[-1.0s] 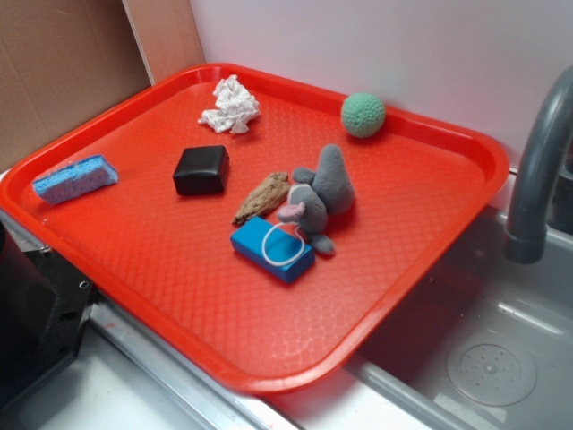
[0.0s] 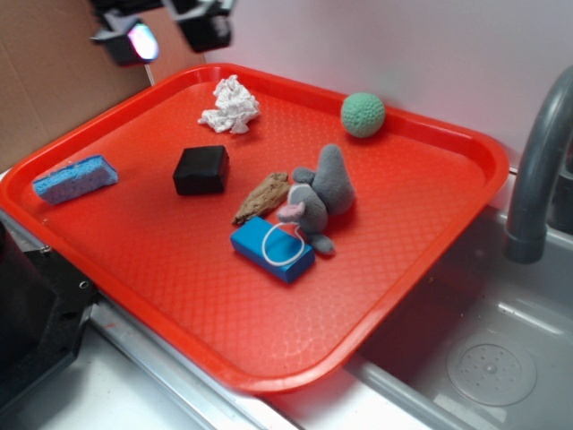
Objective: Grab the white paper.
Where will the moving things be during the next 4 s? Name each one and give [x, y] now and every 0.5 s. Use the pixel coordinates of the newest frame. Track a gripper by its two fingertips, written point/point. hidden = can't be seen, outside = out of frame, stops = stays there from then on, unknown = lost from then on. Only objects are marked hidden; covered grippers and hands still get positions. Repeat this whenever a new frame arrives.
crumpled white paper: [231, 107] [231, 107] [231, 109] [227, 121] stops
robot's right gripper: [153, 61]/[213, 48] [241, 85]/[295, 84] [243, 110]/[289, 114] [195, 57]/[214, 58] outside outside [204, 60]/[243, 61] [216, 108]/[265, 119] [228, 121]/[260, 128]

